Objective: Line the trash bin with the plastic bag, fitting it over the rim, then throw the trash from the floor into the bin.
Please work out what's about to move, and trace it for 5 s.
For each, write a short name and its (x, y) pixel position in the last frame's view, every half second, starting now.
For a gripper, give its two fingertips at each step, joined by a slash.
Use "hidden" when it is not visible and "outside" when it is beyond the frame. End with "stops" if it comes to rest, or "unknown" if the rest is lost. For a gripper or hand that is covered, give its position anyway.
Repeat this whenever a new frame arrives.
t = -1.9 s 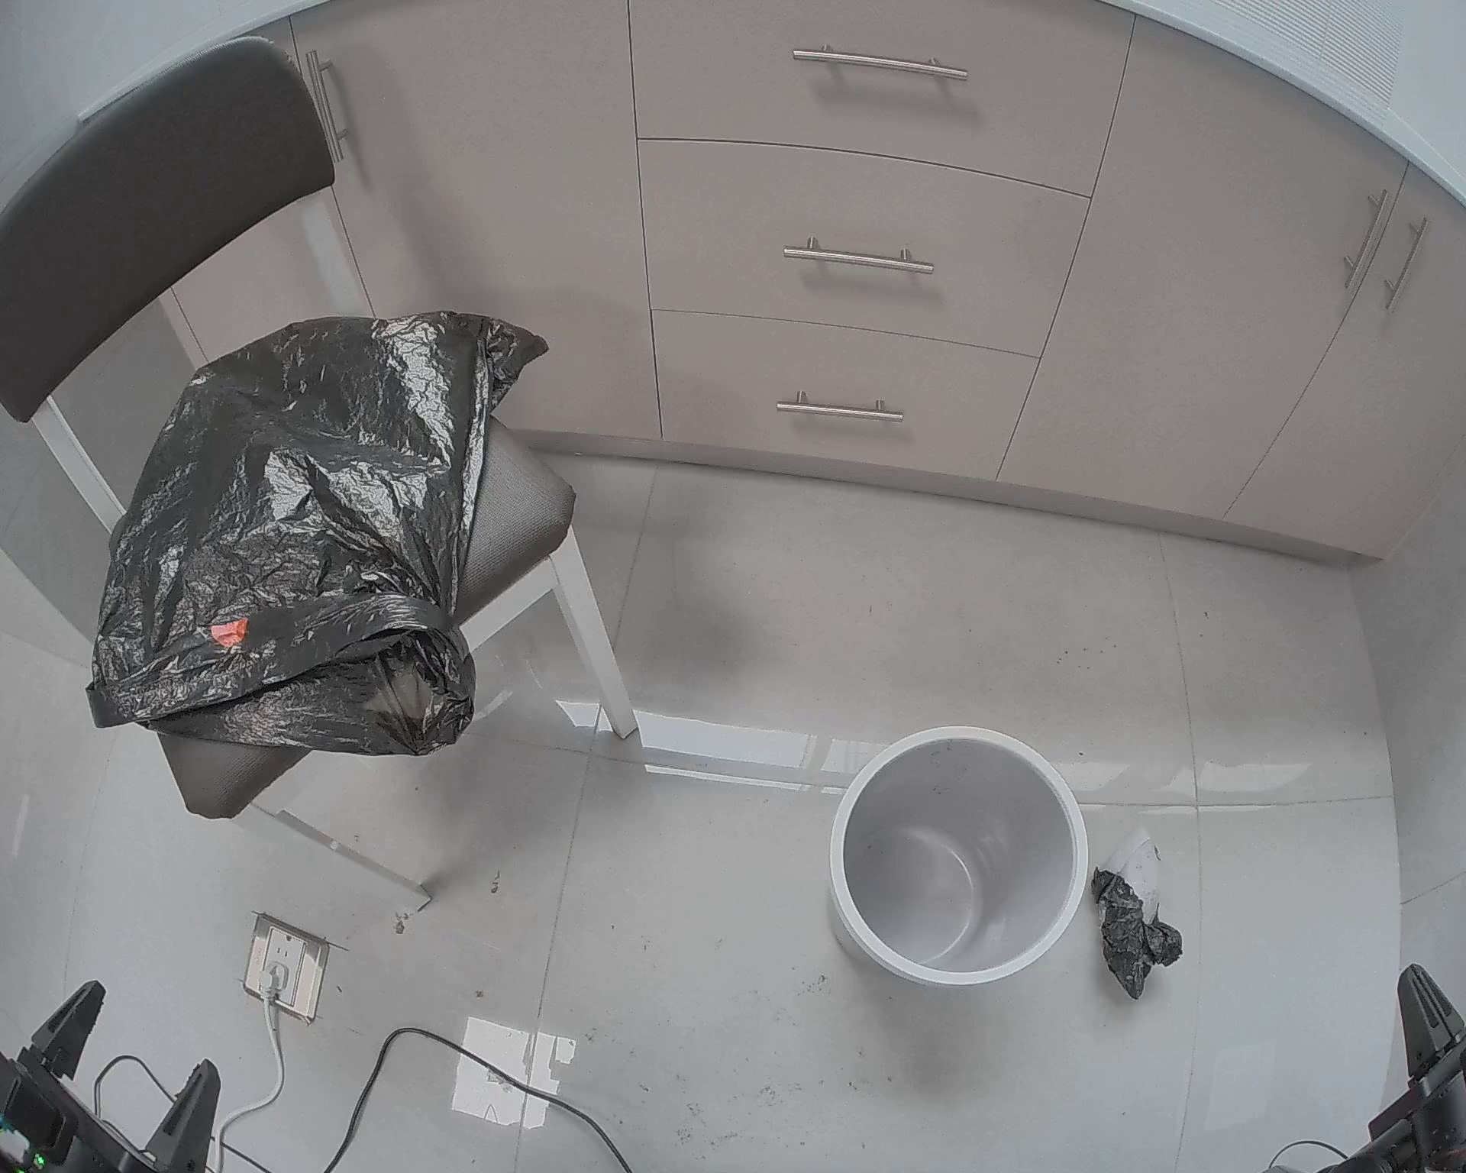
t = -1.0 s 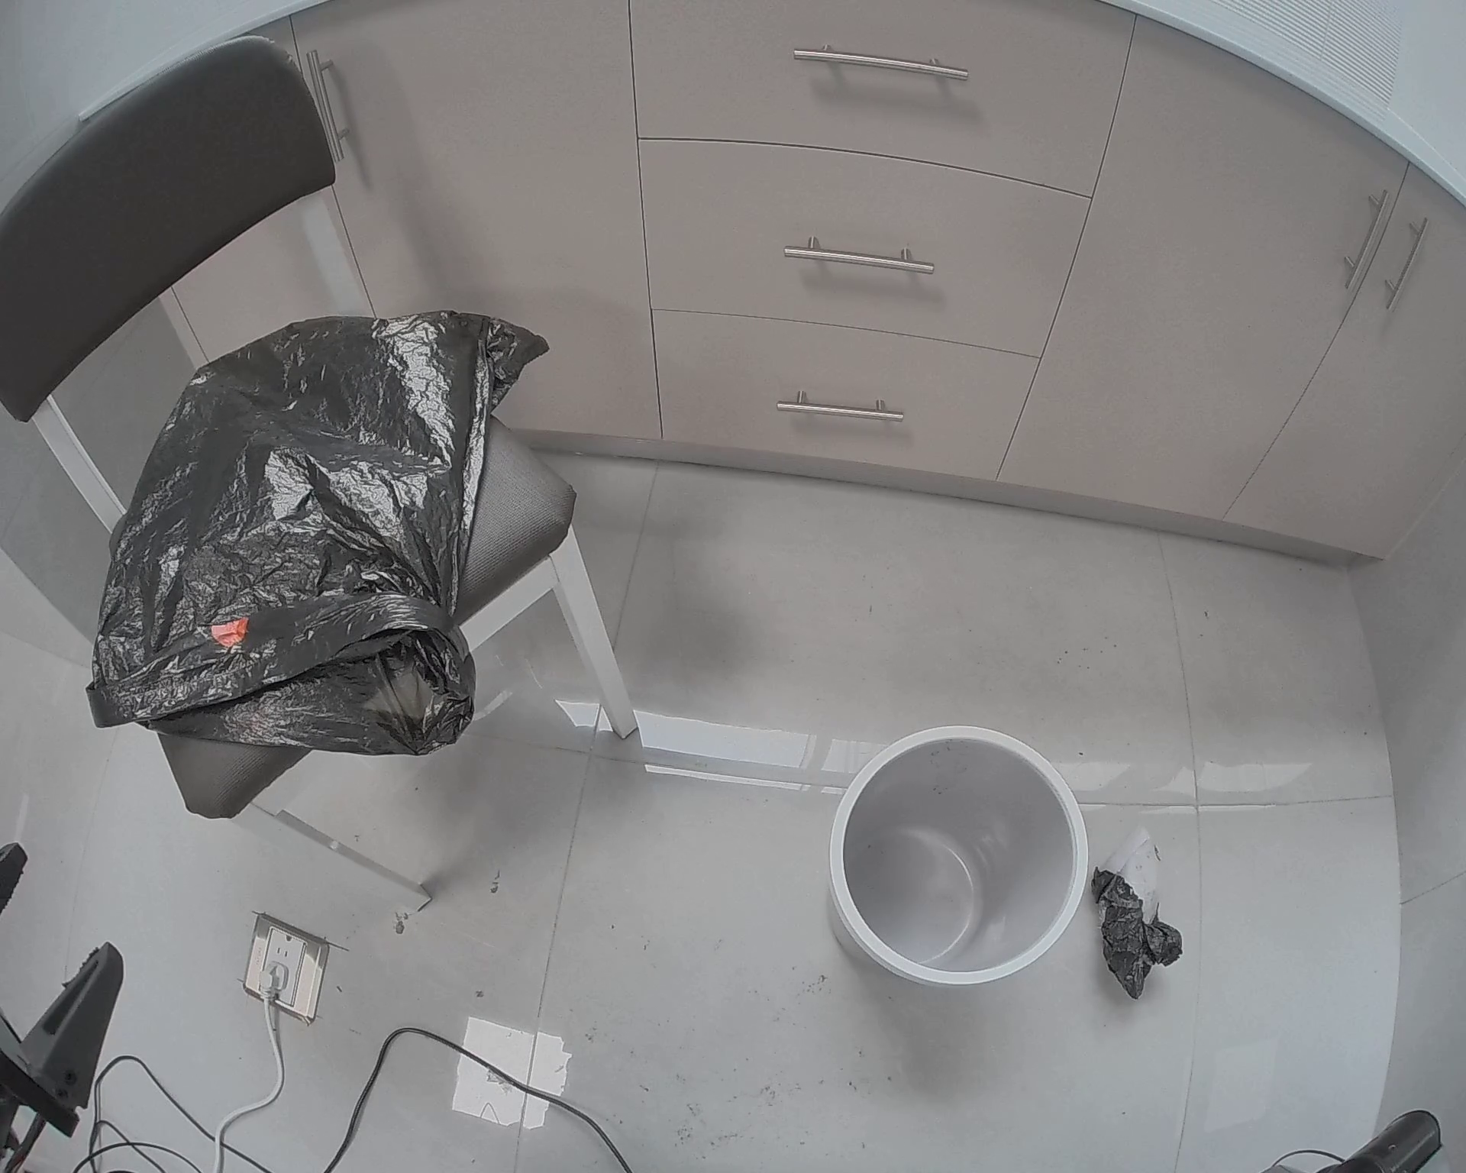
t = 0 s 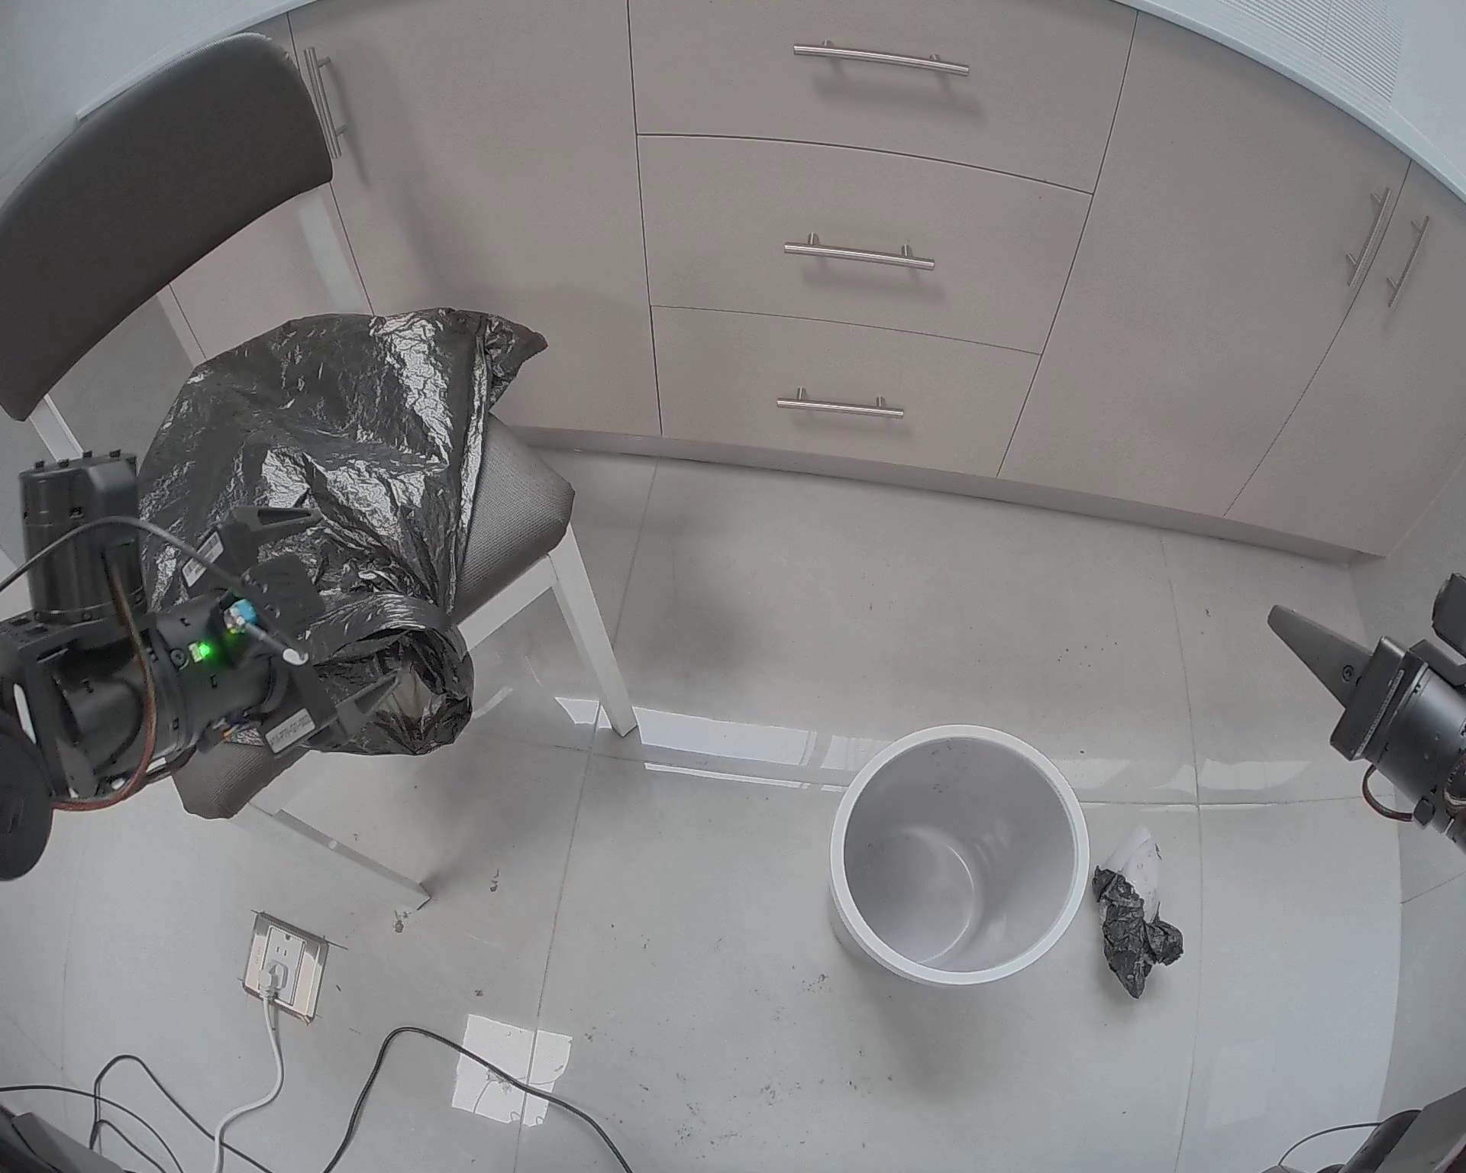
black plastic bag: (309, 536) (309, 536) (309, 536) (312, 534) (334, 534) (425, 510) (623, 503) (793, 525) (880, 558) (919, 573) (1000, 607)
robot's left gripper: (318, 528)/(395, 673) (348, 535)/(416, 673) (358, 542)/(420, 673) (359, 552)/(420, 679) (405, 614)/(409, 619) (516, 538)/(522, 541) (723, 355)/(731, 351) (906, 322)/(914, 314) (996, 350)/(1005, 342) (1024, 366)/(1034, 358) (1052, 488)/(1062, 483)
robot's right gripper: (1279, 606)/(1282, 607) (1258, 622)/(1261, 623) (1259, 618)/(1262, 620) (1260, 613)/(1263, 614) (1258, 614)/(1261, 616) (1259, 616)/(1262, 617) (1232, 669)/(1237, 670) (1058, 803)/(1162, 758) (905, 820)/(1030, 762) (899, 751)/(943, 734) (1051, 732)/(1056, 731)

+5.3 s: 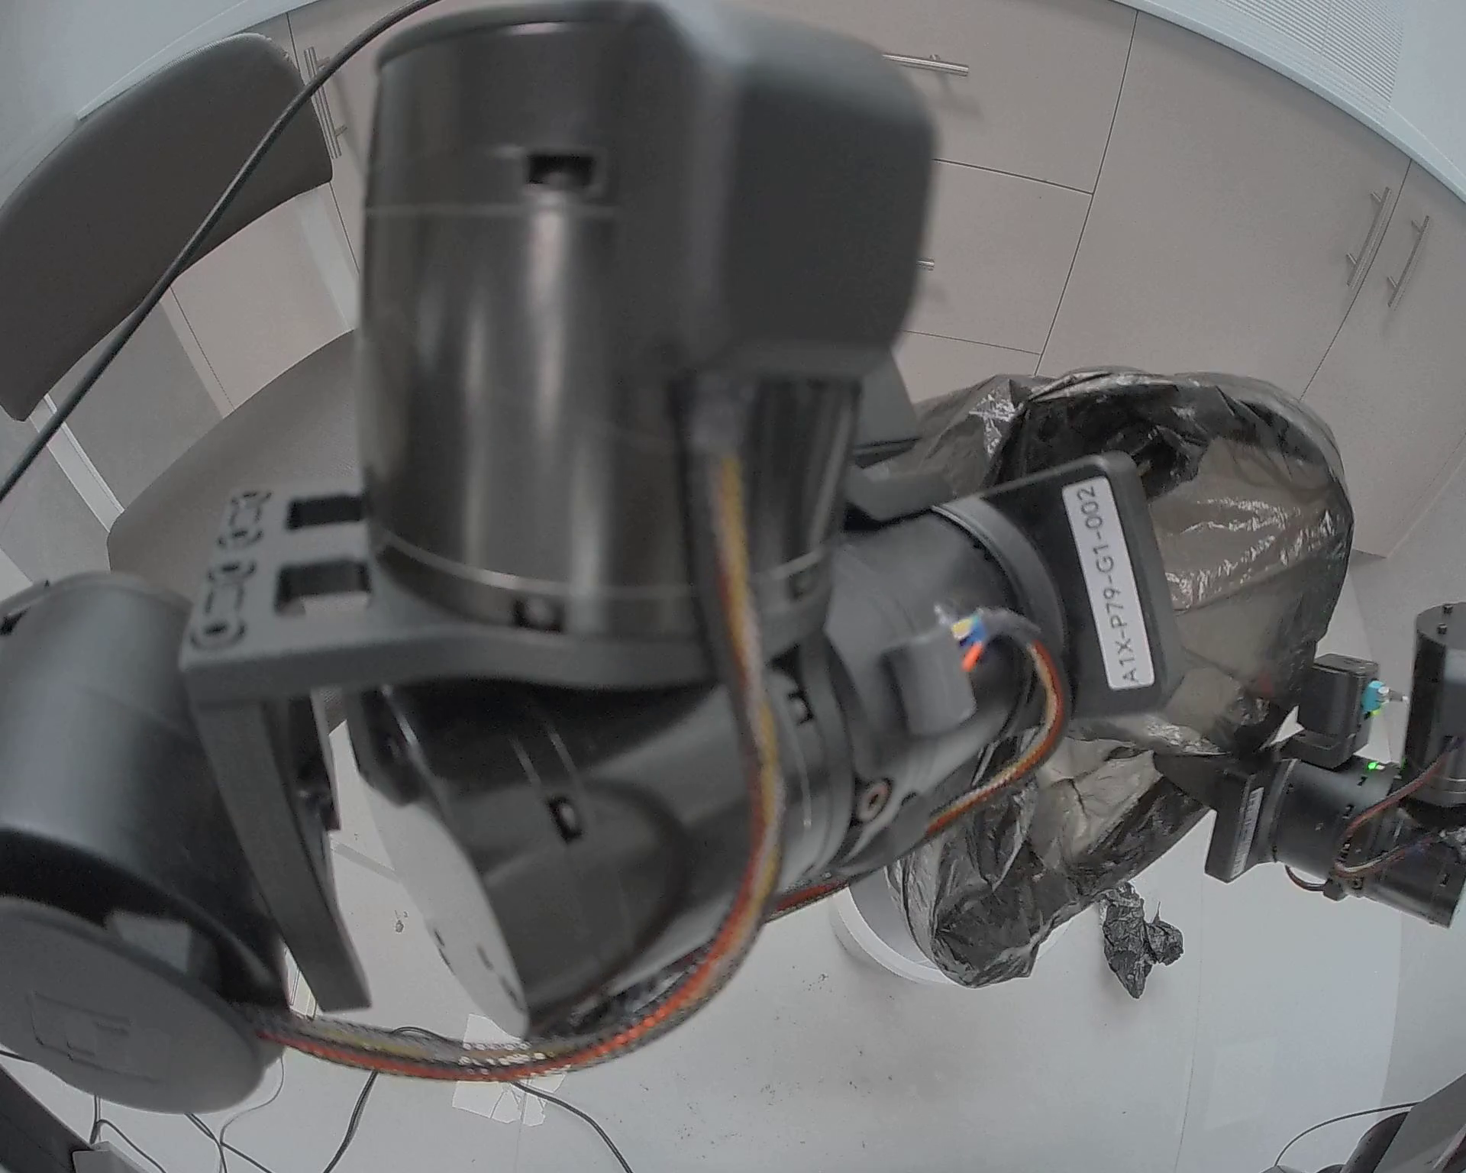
black plastic bag: (1072, 642) (1102, 665) (1132, 689) (1099, 715) (1033, 758) (994, 791) (962, 820) stops
robot's left gripper: (1077, 564)/(1088, 561) (1119, 615)/(1130, 614) (1094, 637)/(1104, 636) (1030, 700)/(1039, 700) (951, 740)/(958, 739) (896, 786)/(902, 786) (879, 822)/(885, 821) (877, 830)/(883, 829) stops
robot's right gripper: (1159, 745)/(1164, 743) (1272, 702)/(1276, 701) (1250, 740)/(1254, 738) (1194, 733)/(1198, 732) (1105, 772)/(1109, 771) (1063, 805)/(1067, 804) (1055, 853)/(1059, 852) (1103, 877)/(1107, 876) (1101, 842)/(1105, 842) (1111, 824)/(1115, 824) (1073, 838)/(1151, 831)

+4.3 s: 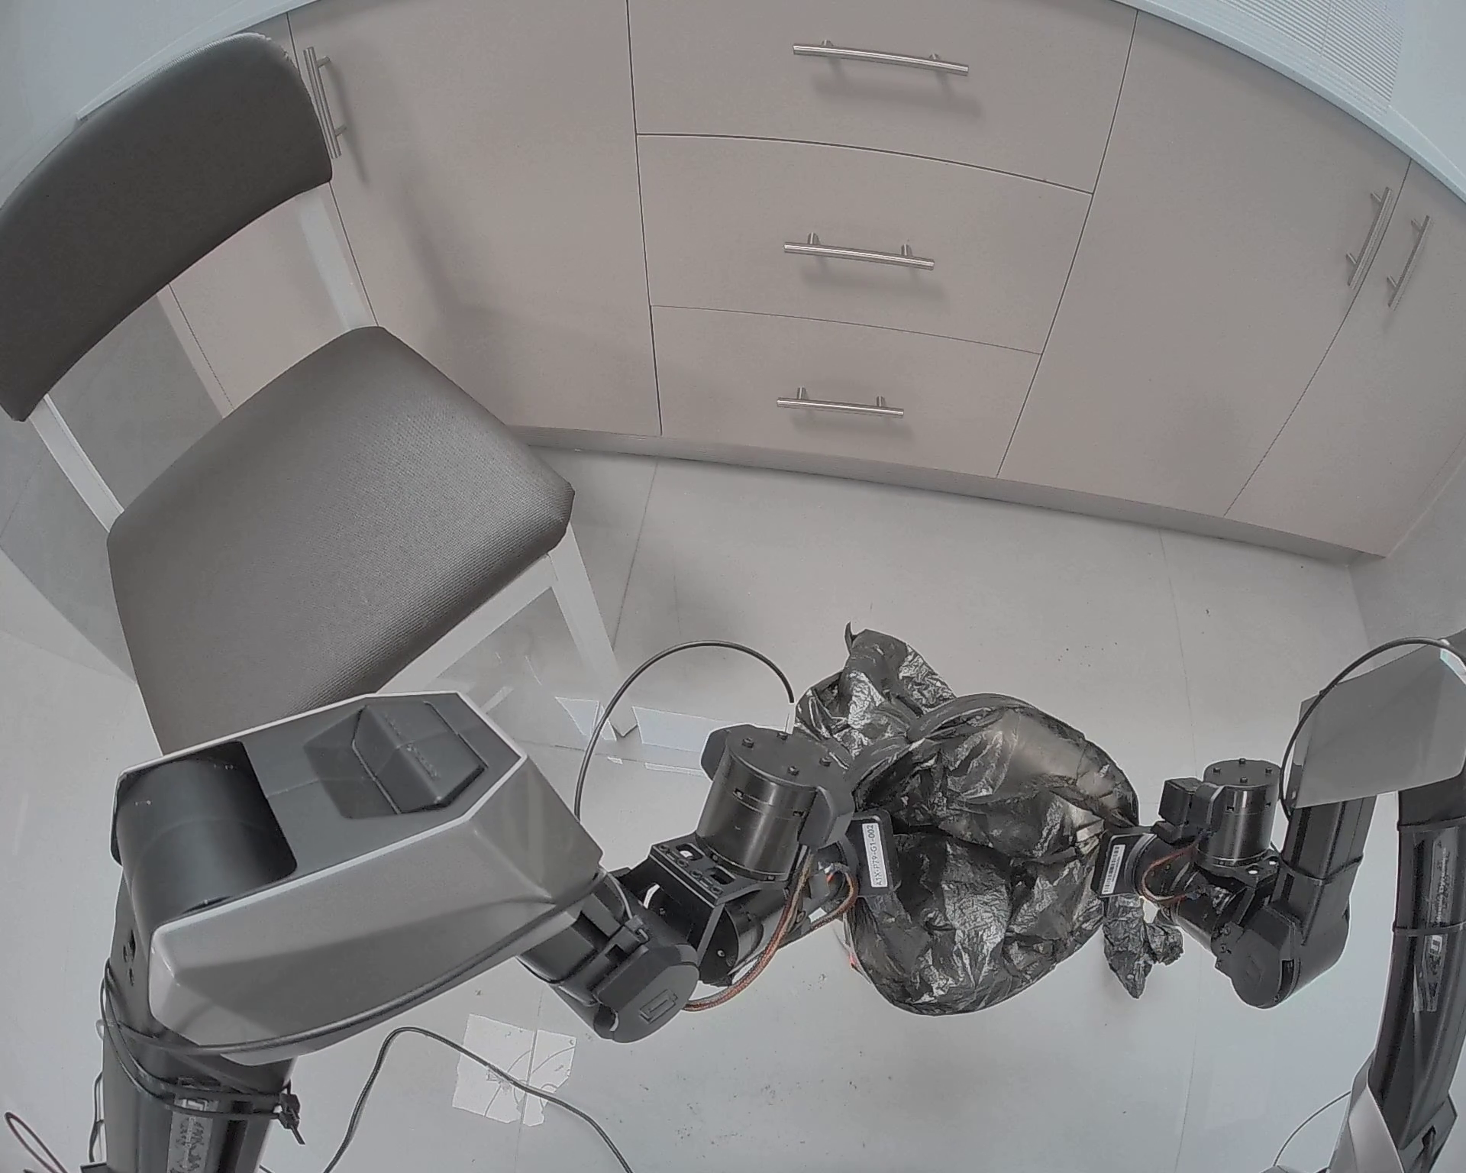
black plastic bag: (971, 829) (962, 829) (953, 829) (946, 830) (946, 832) (948, 835) (948, 843) stops
robot's left gripper: (865, 825)/(870, 825) (870, 835)/(875, 835) (868, 842)/(873, 841) (884, 864)/(890, 864) (893, 878)/(899, 878) stops
robot's right gripper: (1110, 822)/(1113, 822) (1104, 830)/(1122, 828) (1080, 822)/(1166, 813) (1095, 708)/(1180, 716) (1030, 532)/(1117, 567) (879, 599)/(971, 626) (889, 650)/(982, 672) (883, 680)/(975, 699) (928, 692)/(932, 693) (938, 727)/(942, 728) (939, 821)/(943, 821)

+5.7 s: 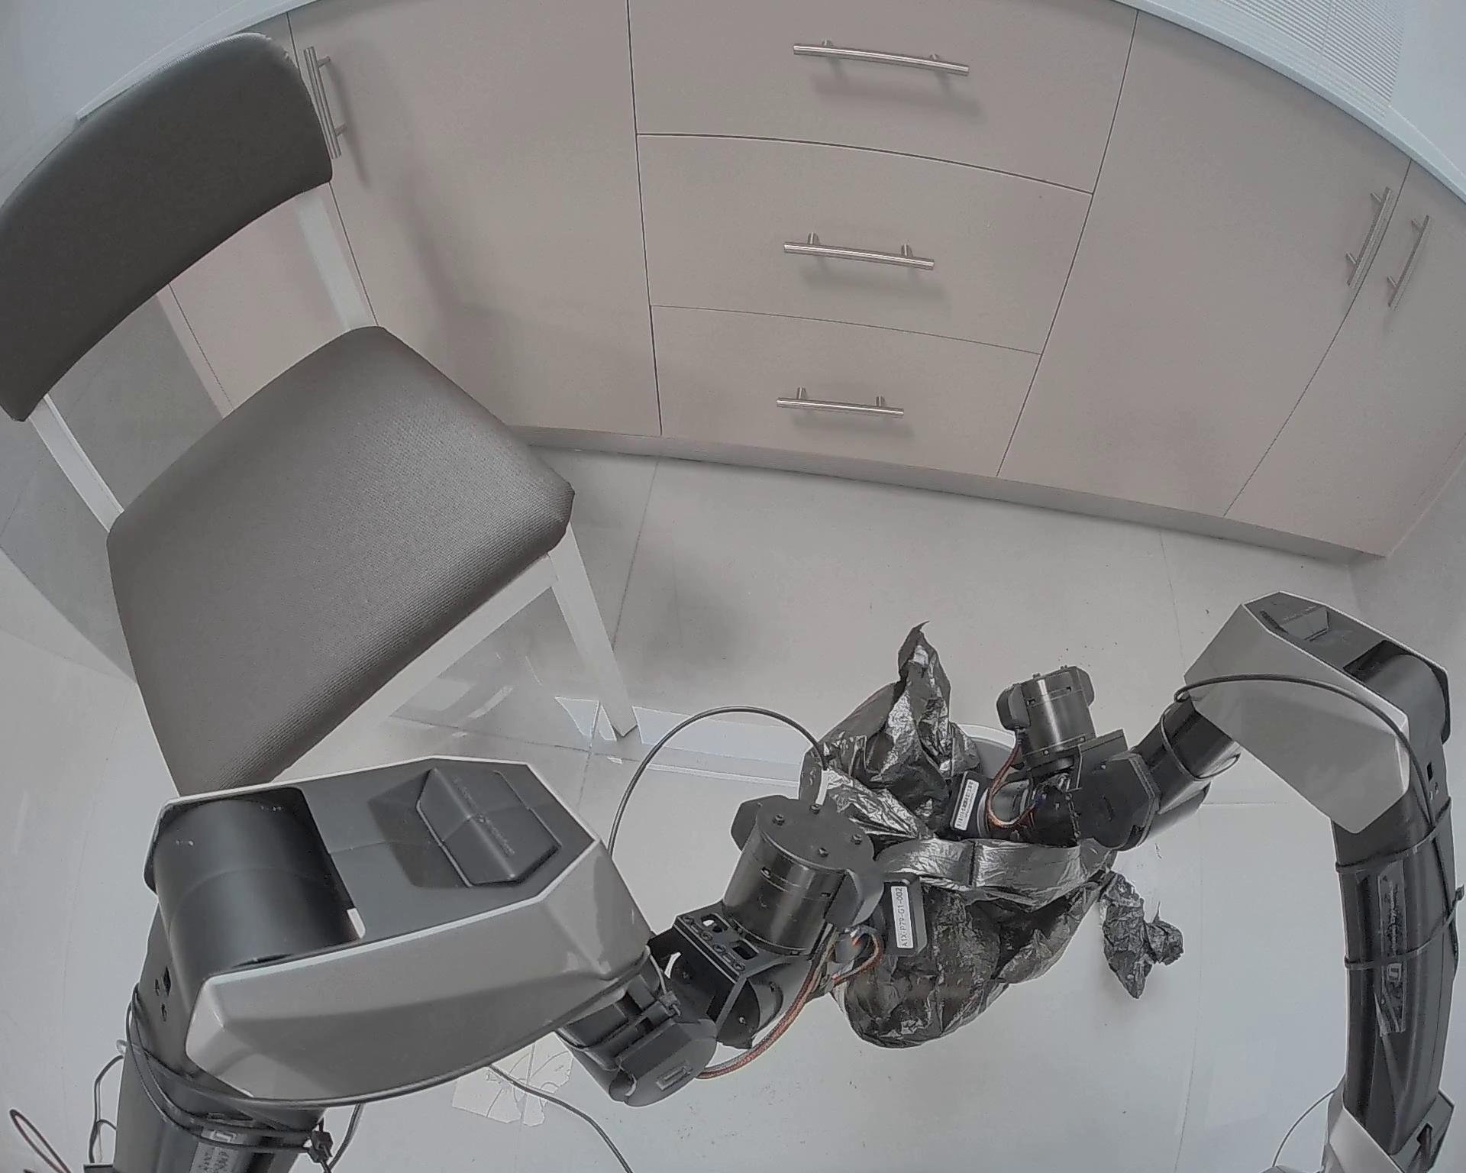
black plastic bag: (951, 855) (949, 855) (947, 855) (945, 856) (944, 858) (944, 863) (944, 870) (948, 877) (956, 885) stops
robot's right gripper: (960, 820)/(964, 821) (949, 820)/(994, 834) (955, 755)/(1039, 788) (942, 632)/(1029, 675) (887, 632)/(976, 667) (871, 662)/(960, 689) (906, 683)/(920, 687) (930, 725)/(934, 727) (959, 791)/(963, 792) (972, 802)/(976, 803) (966, 811)/(970, 812)

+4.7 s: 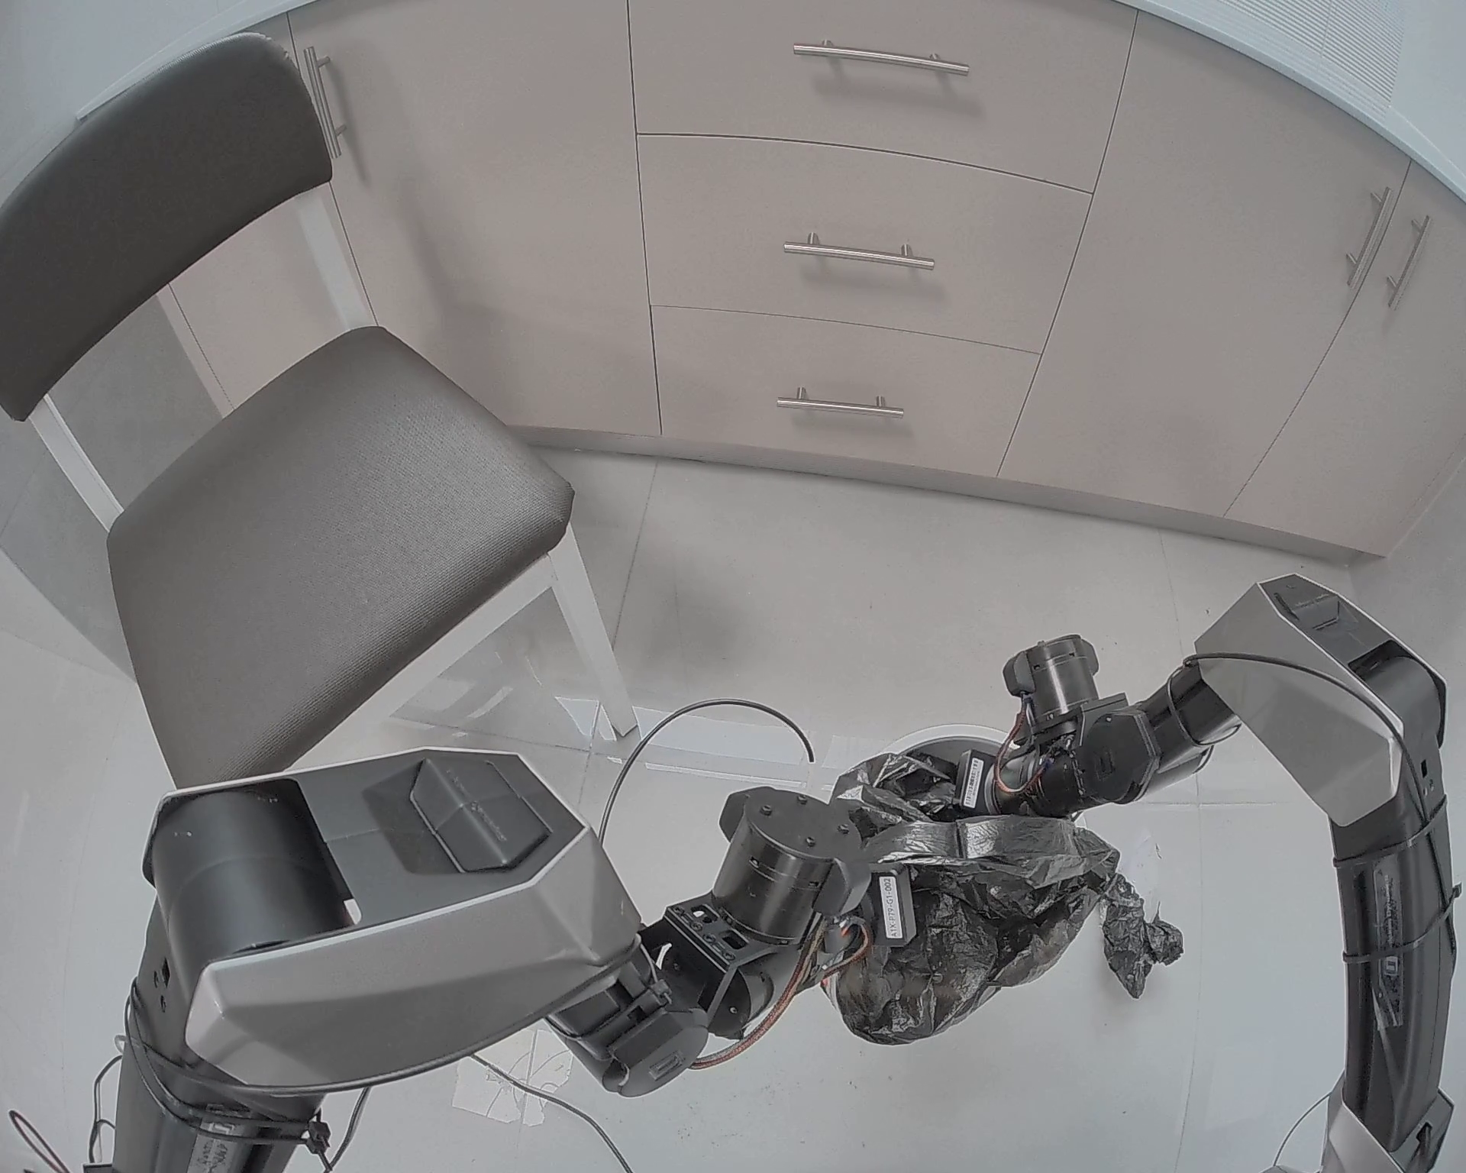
black plastic bag: (957, 891) (957, 891) (956, 891) (955, 891) (953, 889) (951, 887) (949, 885) (951, 882) (955, 877) (957, 861) (959, 852)
robot's left gripper: (882, 867)/(888, 867) (881, 869)/(886, 868) (874, 862)/(880, 862) (868, 858)/(873, 858) (860, 850)/(865, 850) (861, 847)/(866, 846) (863, 841)/(869, 841) (864, 837)/(870, 837) (873, 826)/(878, 826) (845, 806)/(850, 807) (851, 775)/(856, 776)
robot's right gripper: (967, 803)/(970, 803) (945, 806)/(991, 818) (949, 771)/(1034, 798) (1017, 761)/(1106, 787) (1085, 874)/(1176, 853) (1054, 886)/(1146, 857) (1007, 878)/(1103, 847) (1008, 795)/(1106, 775) (1008, 752)/(1106, 738) (1009, 739)/(1107, 728) (1015, 722)/(1113, 717)

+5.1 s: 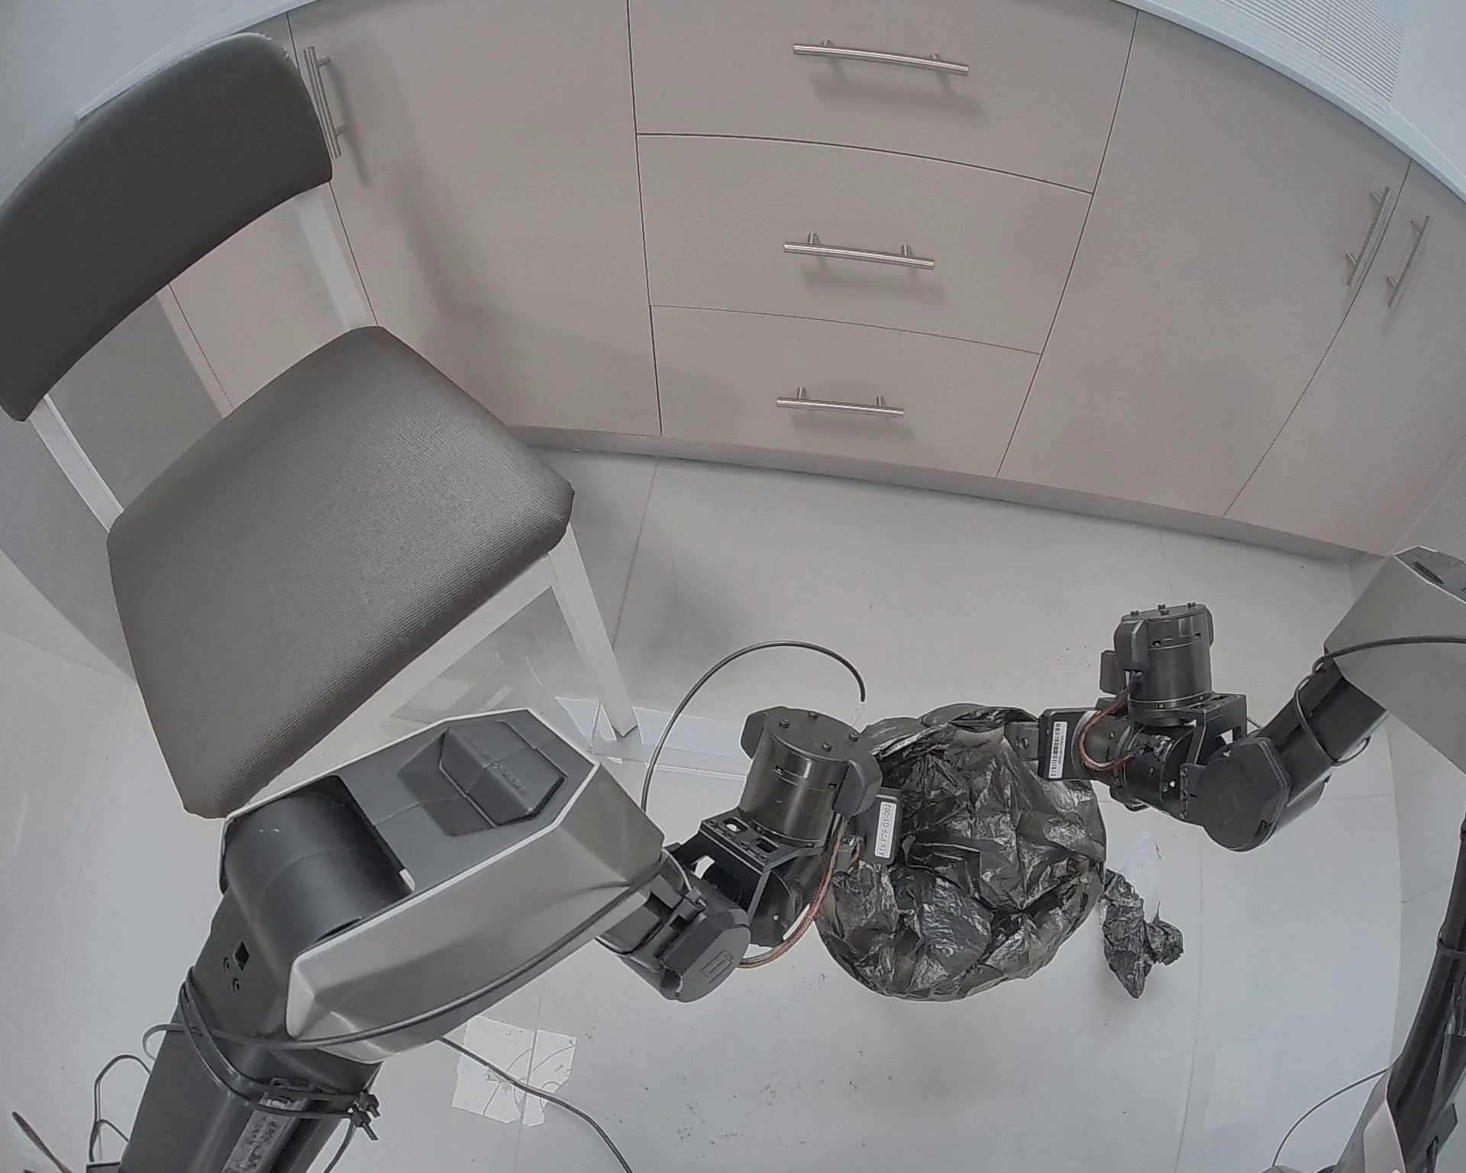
robot's right gripper: (1014, 720)/(1112, 717) (1009, 713)/(1106, 711) (1007, 696)/(1103, 700) (995, 698)/(1089, 702) (990, 699)/(1083, 703) (994, 692)/(1087, 697) (995, 693)/(1089, 697) (993, 701)/(1086, 705) (990, 716)/(1083, 714) (974, 732)/(1066, 729) (962, 729)/(1051, 728)

